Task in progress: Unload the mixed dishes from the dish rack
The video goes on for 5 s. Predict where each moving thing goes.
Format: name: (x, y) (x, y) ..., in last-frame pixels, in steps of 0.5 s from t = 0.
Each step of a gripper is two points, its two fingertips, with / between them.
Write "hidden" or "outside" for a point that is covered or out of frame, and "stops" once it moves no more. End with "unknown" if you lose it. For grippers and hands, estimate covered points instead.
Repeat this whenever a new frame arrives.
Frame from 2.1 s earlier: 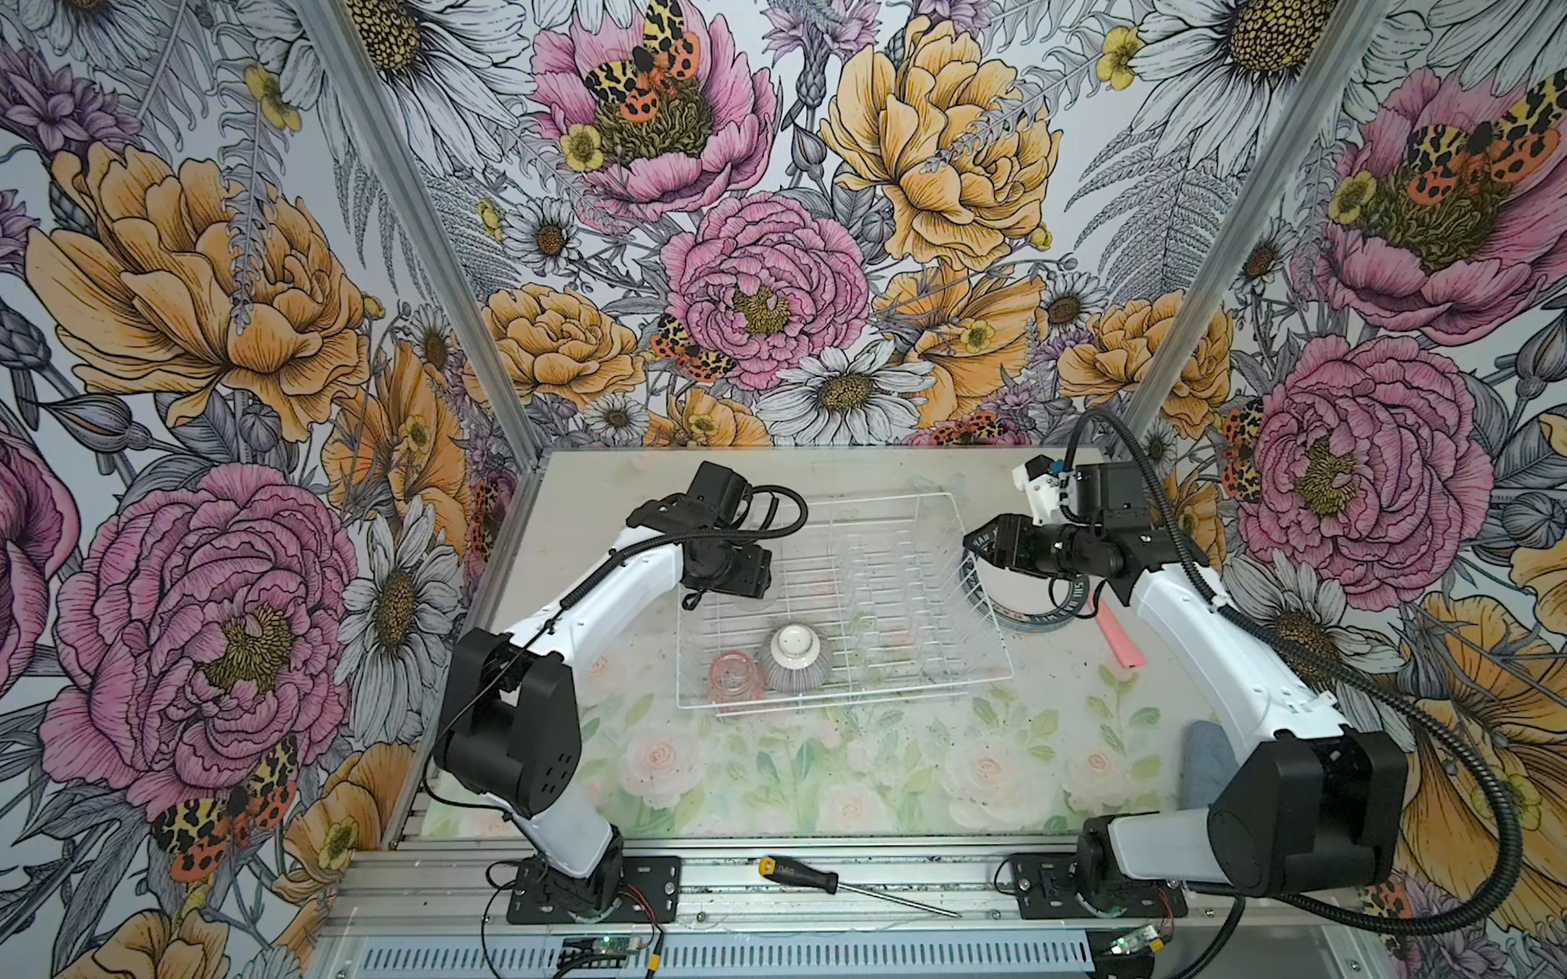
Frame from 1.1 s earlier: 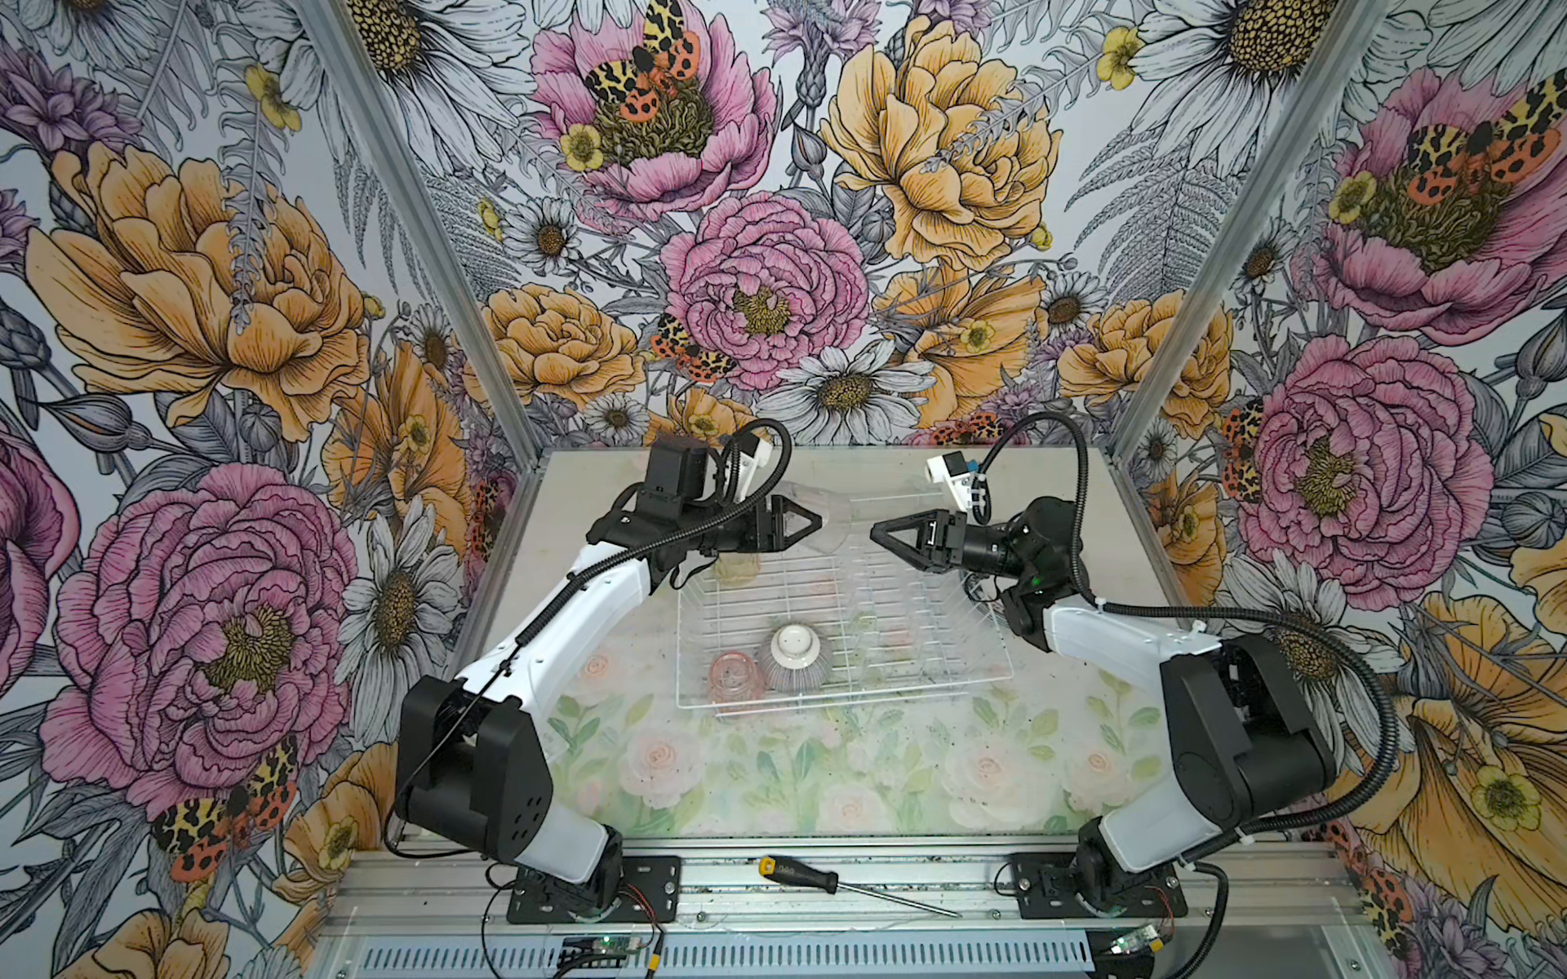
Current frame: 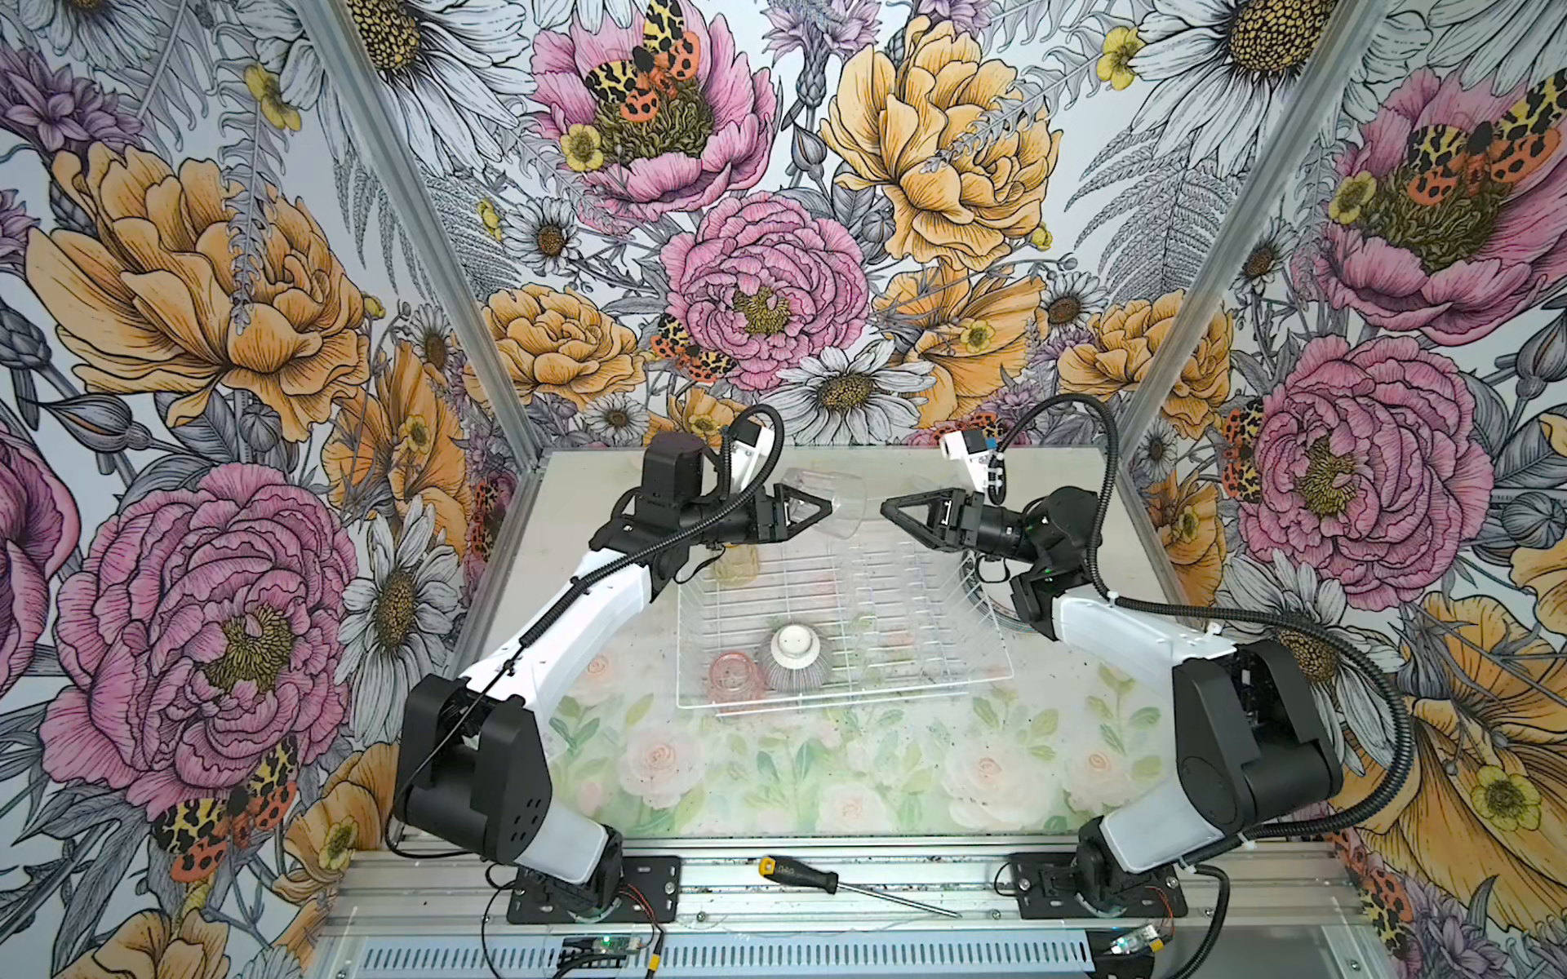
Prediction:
clear plastic cup: (835, 504) (862, 519) (874, 516) (872, 512) (906, 492) hidden hidden hidden hidden hidden (943, 761)
robot's left gripper: (806, 513)/(829, 509) (831, 524)/(852, 522) (852, 527)/(869, 523) (848, 526)/(867, 523) (787, 524)/(821, 527) (736, 550)/(782, 557) (722, 558)/(770, 565) (718, 557)/(766, 564) (714, 556)/(764, 562) (716, 565)/(765, 572) (724, 593)/(778, 605)
robot's right gripper: (887, 503)/(882, 507) (876, 505)/(872, 510) (870, 507)/(870, 507) (871, 505)/(870, 505) (906, 493)/(908, 493) (927, 667)/(930, 665) (939, 772)/(943, 769) (921, 786)/(924, 784) (918, 787)/(924, 782) (901, 792)/(931, 768) (892, 746)/(926, 722)

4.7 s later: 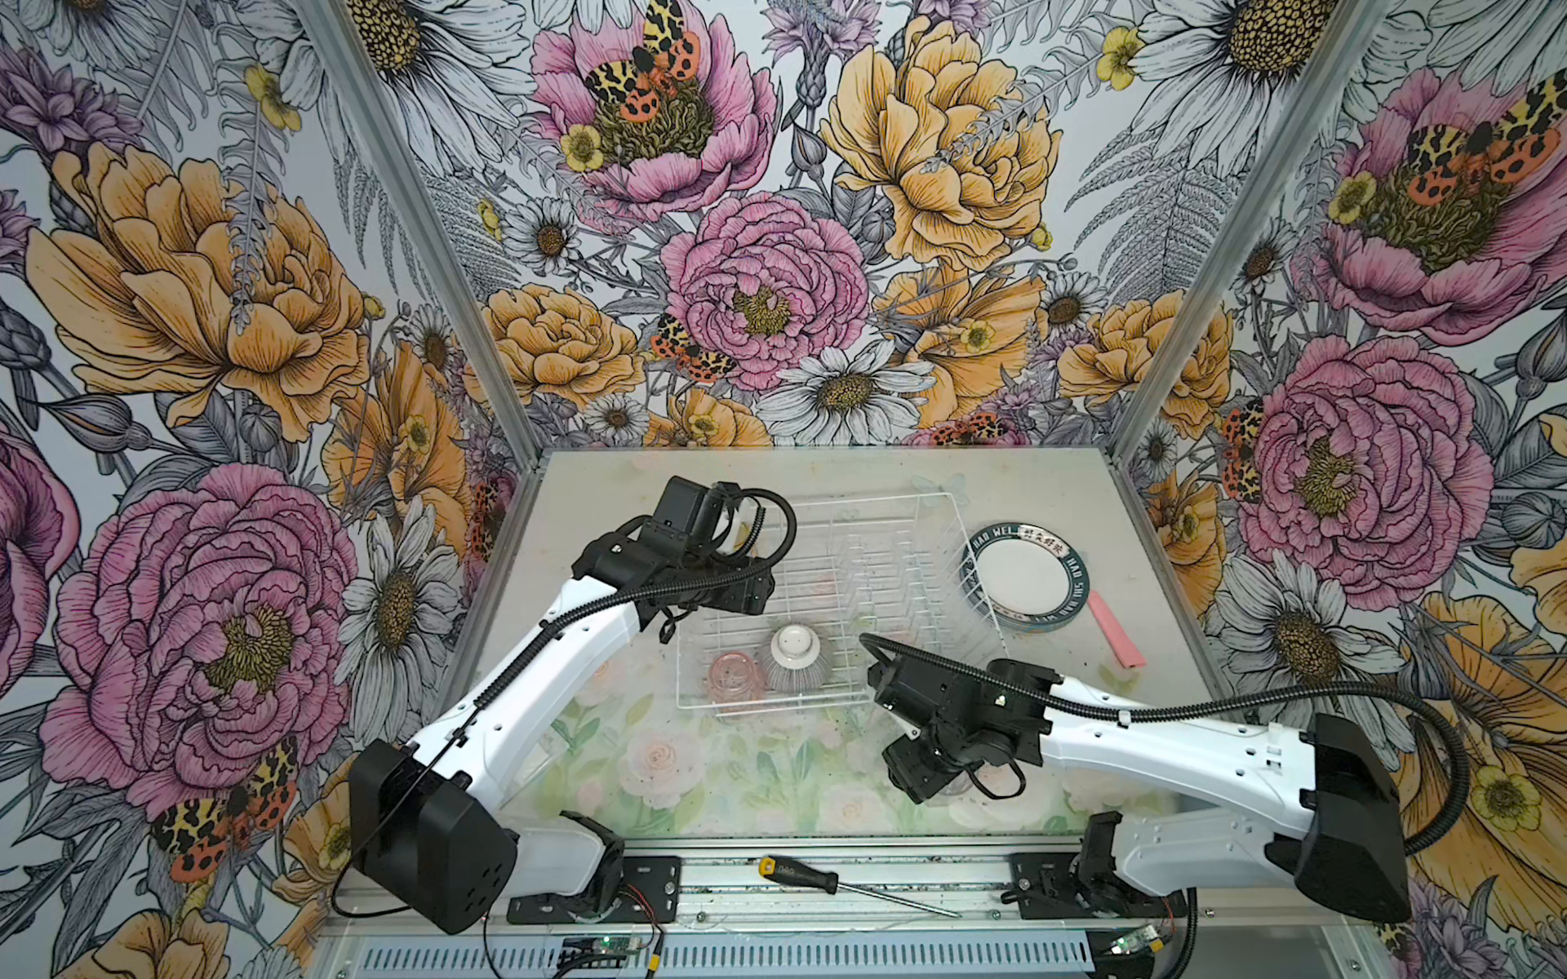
pink plastic cup: (735, 678) (735, 678) (735, 678) (735, 678) (735, 678) (735, 678) (732, 675) (737, 657) (773, 620) (827, 579) (861, 555)
robot's left gripper: (720, 579)/(771, 587) (726, 609)/(781, 624) (706, 658)/(766, 672) (706, 674)/(764, 689) (707, 679)/(763, 693) (711, 678)/(758, 692) (711, 675)/(758, 689) (709, 659)/(756, 671) (737, 610)/(784, 619) (795, 576)/(833, 583) (829, 559)/(858, 563)
robot's right gripper: (894, 778)/(926, 754) (900, 706)/(937, 685) (910, 685)/(948, 666) (914, 679)/(953, 661) (917, 676)/(957, 659) (921, 674)/(960, 657) (910, 673)/(949, 656) (896, 664)/(933, 648) (875, 644)/(902, 632) (869, 617)/(887, 611) (867, 597)/(876, 590)

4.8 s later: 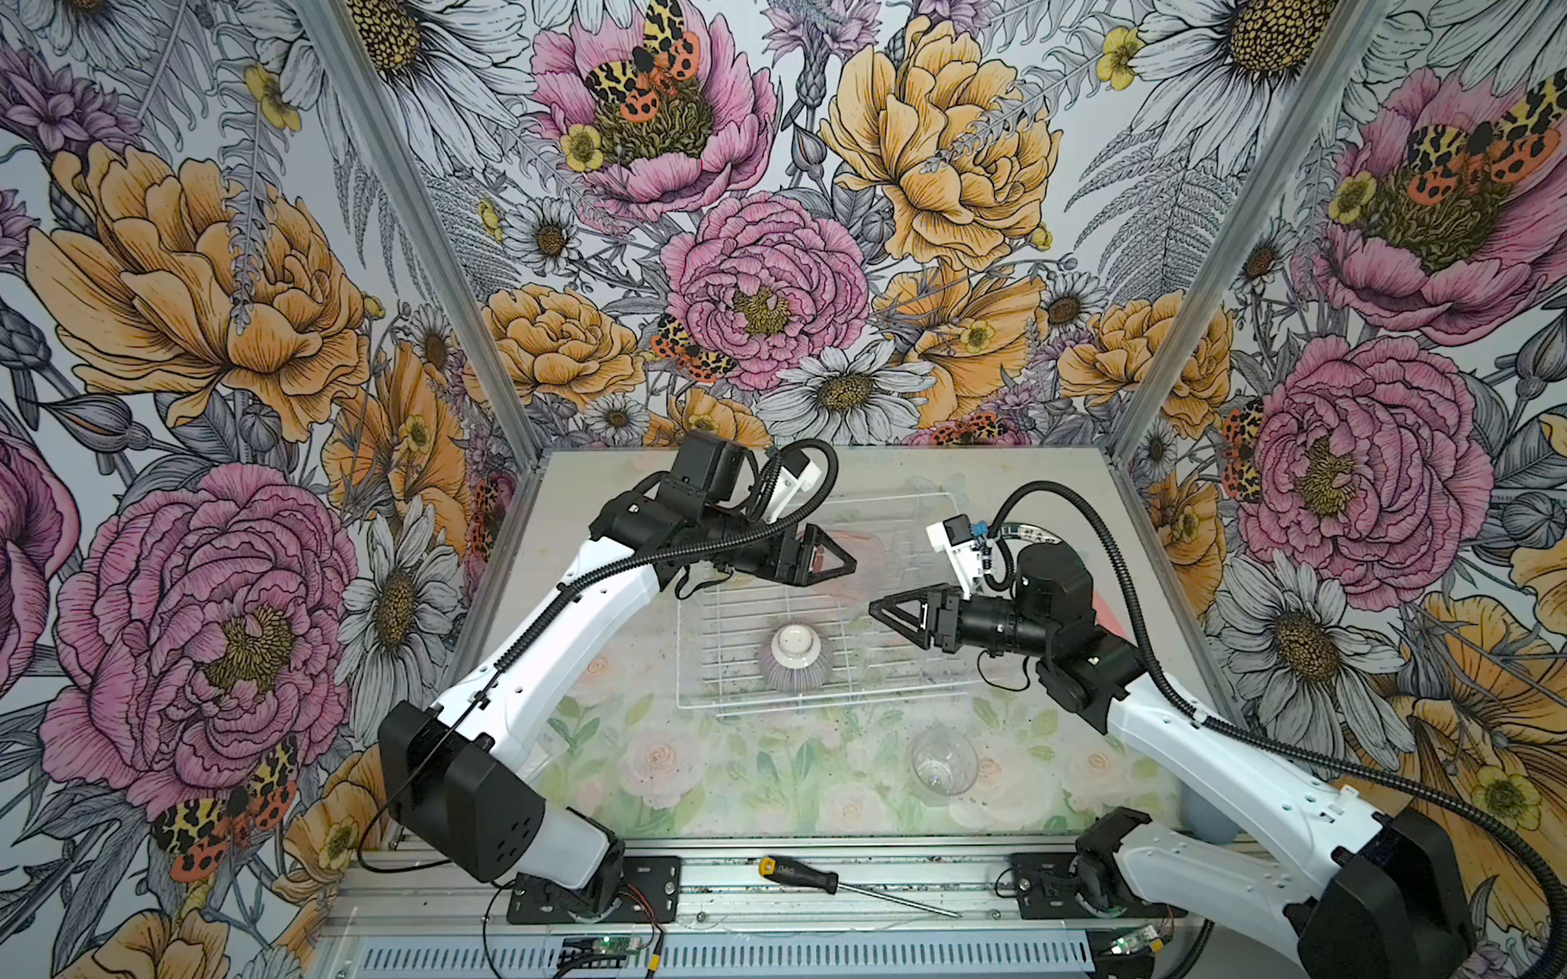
pink plastic cup: (854, 560) (869, 550) (883, 539) (884, 538) (891, 543) (873, 610) (859, 658) hidden hidden hidden hidden
robot's left gripper: (819, 562)/(851, 567) (840, 554)/(866, 556) (855, 551)/(876, 550) (861, 548)/(877, 548) (836, 539)/(862, 540) (762, 525)/(808, 528) (711, 532)/(763, 534) (699, 539)/(753, 539) stops
robot's right gripper: (869, 608)/(882, 604) (864, 589)/(871, 581) (868, 562)/(870, 557) (869, 561)/(869, 559) (872, 557)/(872, 556) (873, 596)/(874, 595) (847, 717)/(849, 714) (839, 789)/(841, 785) stops

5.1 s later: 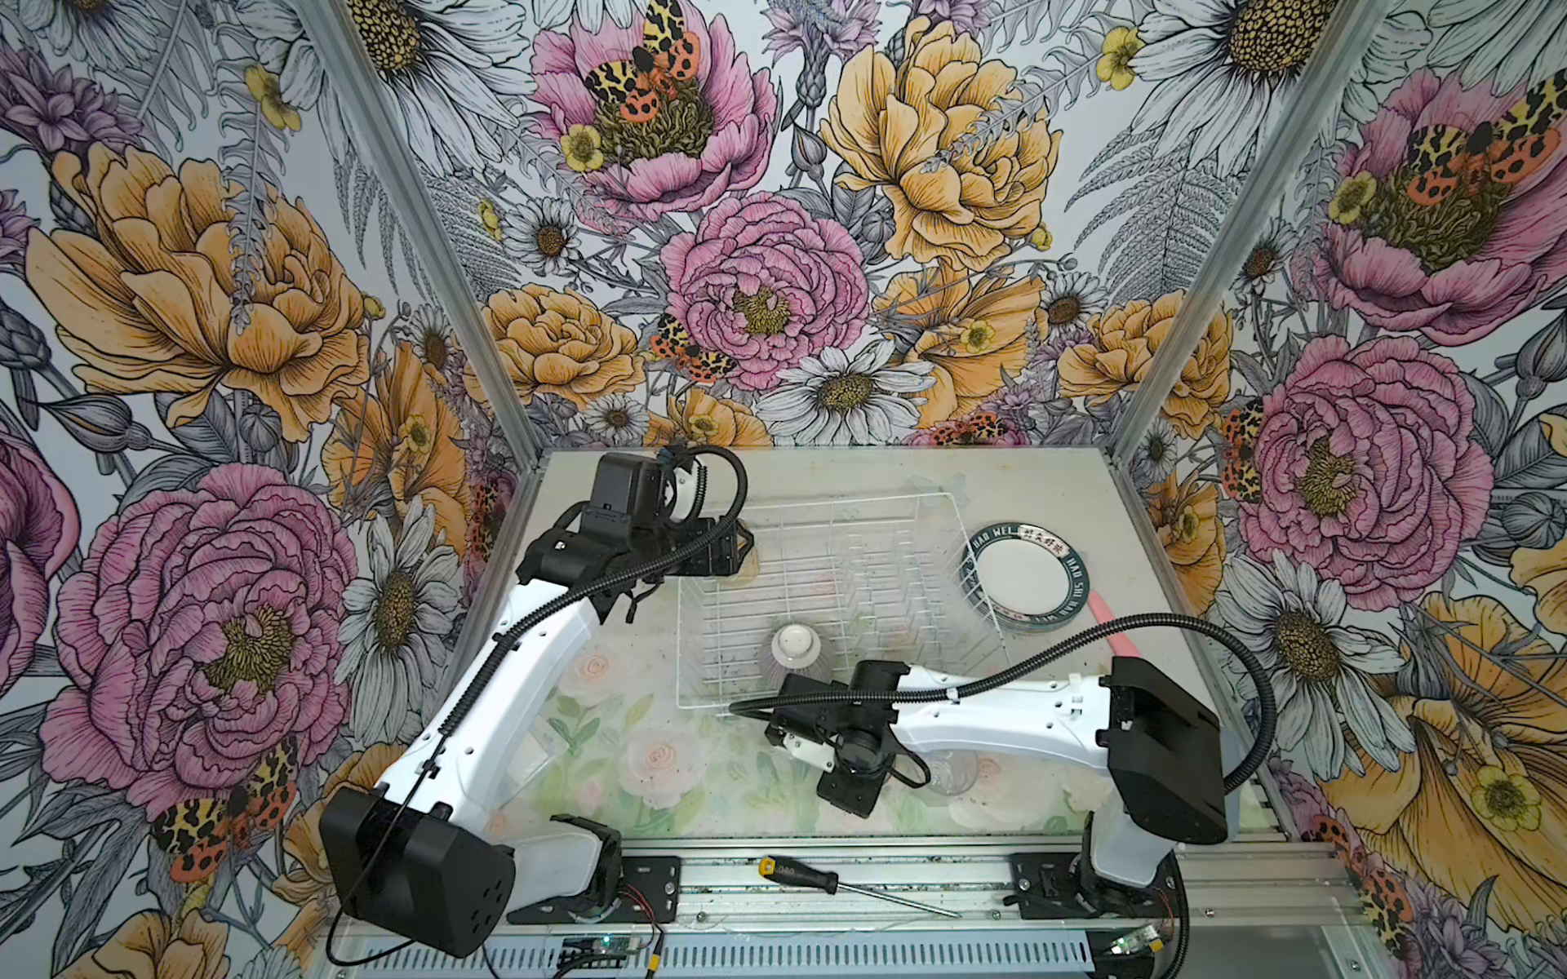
yellow plastic cup: (732, 553) (732, 553) (732, 553) (732, 553) (732, 553) (734, 555) (738, 557) (752, 540) (781, 514) (814, 503) (839, 503)
robot's left gripper: (697, 542)/(751, 542) (696, 563)/(753, 565) (698, 548)/(757, 554) (701, 539)/(756, 544) (706, 541)/(758, 548) (713, 549)/(755, 557) (718, 550)/(757, 557) (724, 528)/(762, 531) (758, 513)/(791, 513) (795, 519)/(817, 514) (825, 513)/(841, 508)
robot's right gripper: (847, 799)/(854, 784) (837, 786)/(854, 748) (841, 726)/(864, 688) (860, 694)/(886, 659) (869, 688)/(896, 654) (872, 685)/(899, 653) (872, 682)/(900, 651) (860, 615)/(885, 597) (858, 577)/(873, 571) (854, 533)/(858, 530) (854, 515)/(854, 513)

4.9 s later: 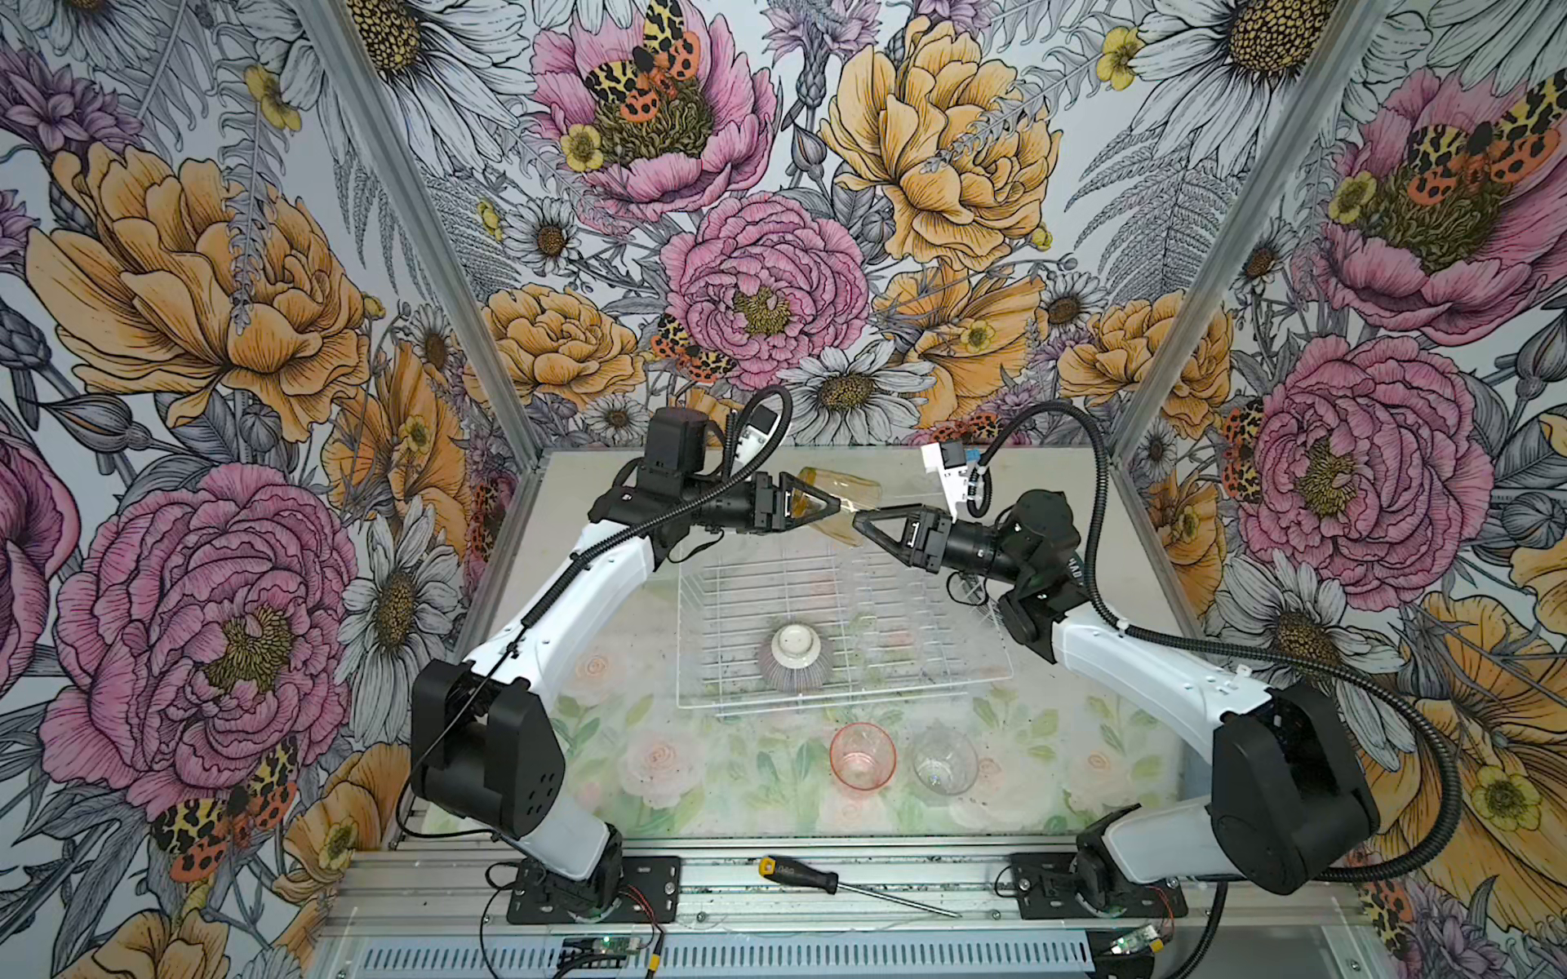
yellow plastic cup: (837, 504) (847, 499) (854, 512) (829, 607) (791, 729) hidden hidden hidden hidden hidden (791, 756)
robot's left gripper: (820, 512)/(837, 507) (833, 510)/(844, 504) (791, 495)/(816, 492) (701, 515)/(737, 511) (657, 555)/(695, 548) (655, 576)/(693, 569) (658, 570)/(696, 562) (656, 570)/(700, 561) (655, 570)/(700, 562) (656, 580)/(690, 575) (668, 592)/(687, 590)
robot's right gripper: (855, 519)/(856, 516) (853, 502)/(853, 501) (864, 506)/(864, 505) (816, 636)/(817, 634) (789, 789)/(789, 786) (790, 798)/(791, 795) (790, 801)/(790, 798) (793, 797)/(793, 791) (793, 807)/(792, 775) (783, 776)/(784, 740) (822, 684)/(832, 651)

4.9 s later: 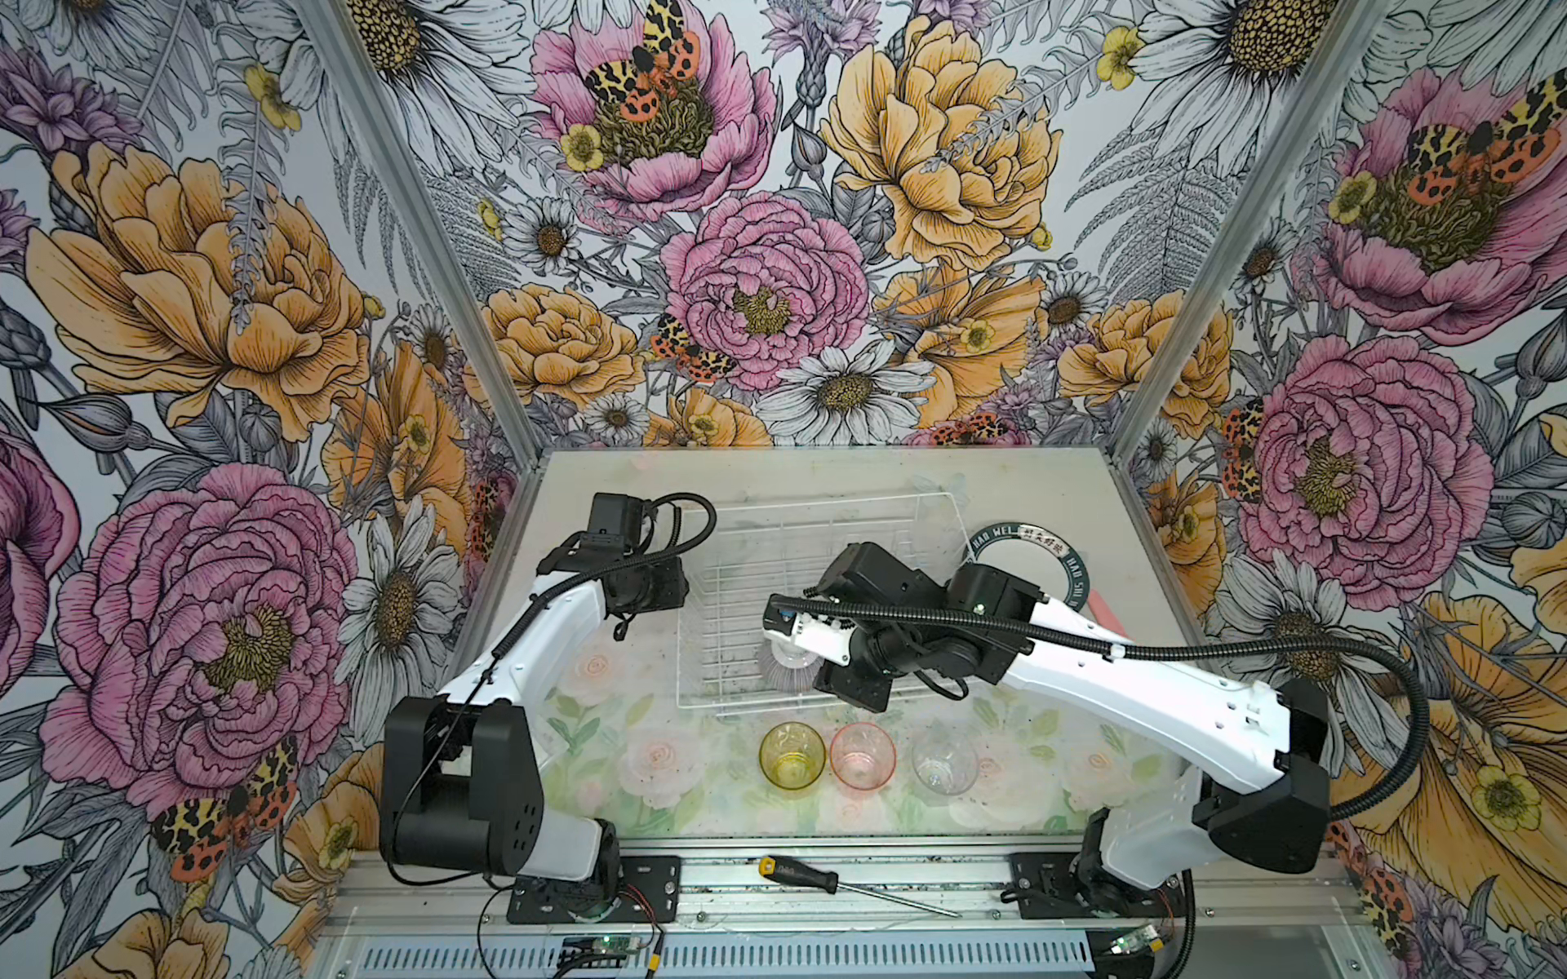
robot's left gripper: (665, 592)/(687, 589) (678, 582)/(690, 581) (684, 574)/(693, 573) (688, 563)/(697, 562) (688, 546)/(710, 544) (726, 557)/(777, 575) (764, 616)/(809, 639) (779, 621)/(818, 640) (779, 632)/(815, 649) stops
robot's right gripper: (817, 687)/(826, 654) (833, 683)/(844, 652) (842, 678)/(855, 648) (851, 672)/(866, 643) (858, 661)/(874, 633) (890, 627)/(911, 603) (912, 613)/(937, 591) stops

